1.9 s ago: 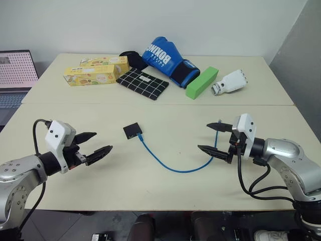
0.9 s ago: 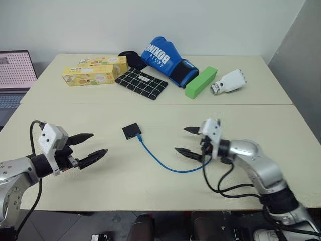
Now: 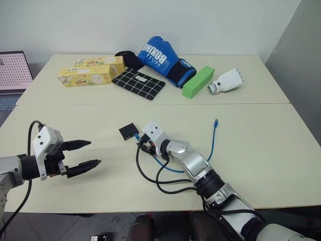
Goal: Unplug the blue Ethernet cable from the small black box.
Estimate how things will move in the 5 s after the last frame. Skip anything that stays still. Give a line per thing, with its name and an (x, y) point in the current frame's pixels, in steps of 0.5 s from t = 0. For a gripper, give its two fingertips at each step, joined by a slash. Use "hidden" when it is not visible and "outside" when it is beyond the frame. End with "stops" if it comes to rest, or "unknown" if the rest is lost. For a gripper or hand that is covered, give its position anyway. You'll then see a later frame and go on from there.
small black box: (129, 132) (136, 133) (148, 135) (159, 137) (169, 138) (154, 137) (148, 139) (149, 143) (151, 147) (153, 151) (152, 154)
blue Ethernet cable: (181, 153) (190, 151) (202, 147) (214, 144) (225, 142) (215, 137) (212, 136) (213, 137) (215, 139) (217, 141) (215, 142)
left gripper: (91, 143)/(101, 161) (96, 138)/(107, 155) (108, 142)/(118, 159) (120, 145)/(129, 162) (129, 147)/(138, 162) (138, 140)/(145, 148) (144, 140)/(149, 145) (147, 144)/(150, 149) (150, 148)/(152, 153) (152, 152)/(153, 158) (151, 155)/(152, 162)
right gripper: (140, 139)/(136, 144) (151, 137)/(150, 139) (162, 137)/(160, 139) (172, 137)/(169, 140) (181, 137)/(178, 140) (165, 130)/(165, 134) (159, 130)/(160, 135) (162, 133)/(162, 140) (166, 137)/(165, 147) (170, 141)/(168, 154) (166, 144)/(163, 156)

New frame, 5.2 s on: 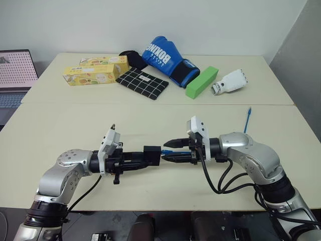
small black box: (152, 156) (152, 156) (153, 157) (153, 158) (154, 159) (155, 162) (149, 158) (142, 152) (124, 123) (104, 120) (102, 124)
blue Ethernet cable: (215, 143) (214, 144) (214, 144) (214, 145) (215, 145) (216, 147) (223, 143) (231, 138) stops
left gripper: (151, 157)/(151, 163) (151, 157)/(151, 163) (152, 158)/(152, 164) (153, 159)/(153, 165) (153, 160)/(154, 166) (154, 163)/(154, 169) (149, 159)/(150, 165) (141, 153)/(144, 159) (125, 125)/(129, 128) (103, 120)/(110, 123) (95, 127)/(111, 130)
right gripper: (164, 145)/(161, 157) (164, 151)/(162, 156) (164, 151)/(162, 158) (164, 152)/(162, 159) (164, 152)/(162, 161) (167, 157)/(166, 162) (177, 142)/(176, 147) (190, 123)/(188, 127) (180, 116)/(174, 130) (161, 121)/(156, 136) (168, 122)/(163, 137)

